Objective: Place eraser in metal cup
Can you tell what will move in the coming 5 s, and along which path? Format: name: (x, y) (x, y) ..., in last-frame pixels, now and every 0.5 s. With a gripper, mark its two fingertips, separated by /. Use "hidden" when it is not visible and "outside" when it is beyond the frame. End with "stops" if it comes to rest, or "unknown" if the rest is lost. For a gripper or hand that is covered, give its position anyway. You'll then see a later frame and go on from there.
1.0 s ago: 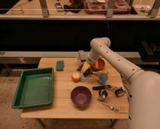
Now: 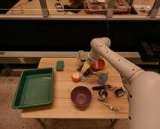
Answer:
grey and black eraser: (82, 56) (82, 56) (82, 56) (82, 56) (82, 56) (82, 56) (82, 56) (82, 56) (83, 56) (84, 54) (87, 54)
robot's right gripper: (91, 62)/(83, 71) (91, 62)/(83, 71) (91, 62)/(83, 71) (92, 61)/(83, 69) (93, 52)/(81, 59) (89, 48)/(77, 55) (88, 50)/(76, 56) (86, 53)/(75, 58) (84, 55)/(79, 57) (83, 53)/(83, 53) (85, 50)/(85, 51)

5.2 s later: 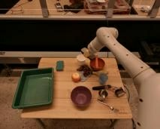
grey and black eraser: (88, 54) (92, 71) (105, 82) (106, 82) (104, 86) (103, 89) (102, 92) (103, 92) (103, 93) (102, 94) (102, 94)
robot's right gripper: (87, 55)/(86, 55) (91, 71)/(90, 72) (104, 82)/(104, 83) (105, 82)/(105, 83) (103, 87)/(103, 88) (102, 90)/(102, 91) (102, 93)/(102, 94) (102, 91)/(102, 96) (103, 87)/(101, 100) (103, 86)/(101, 101) (103, 85)/(100, 100)

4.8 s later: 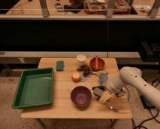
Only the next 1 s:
robot's right gripper: (103, 86)/(101, 100) (103, 85)/(101, 100) (110, 82)/(107, 97)

